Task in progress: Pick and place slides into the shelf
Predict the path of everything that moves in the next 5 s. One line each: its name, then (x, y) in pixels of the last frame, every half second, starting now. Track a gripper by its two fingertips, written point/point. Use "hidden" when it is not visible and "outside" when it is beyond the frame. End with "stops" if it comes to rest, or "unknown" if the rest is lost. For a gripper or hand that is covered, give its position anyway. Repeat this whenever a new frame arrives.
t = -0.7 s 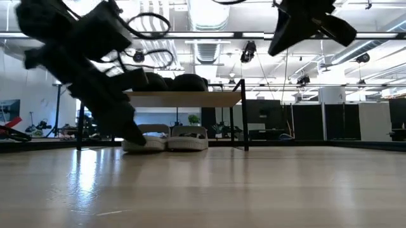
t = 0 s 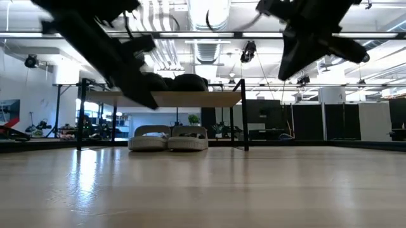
robot's left gripper: (159, 108)/(159, 108) (112, 60)/(112, 60) (102, 45)/(102, 45) outside outside outside (105, 13)/(105, 13) (91, 45)/(91, 45) (91, 78)/(91, 78) (92, 86)/(92, 86) (95, 82)/(95, 82)
robot's right gripper: (280, 77)/(280, 77) (247, 91)/(247, 91) (244, 98)/(244, 98) (201, 4)/(201, 4) outside (281, 6)/(281, 6) (306, 29)/(306, 29) (319, 18)/(319, 18) (325, 32)/(325, 32) (322, 53)/(322, 53) (322, 53)/(322, 53)

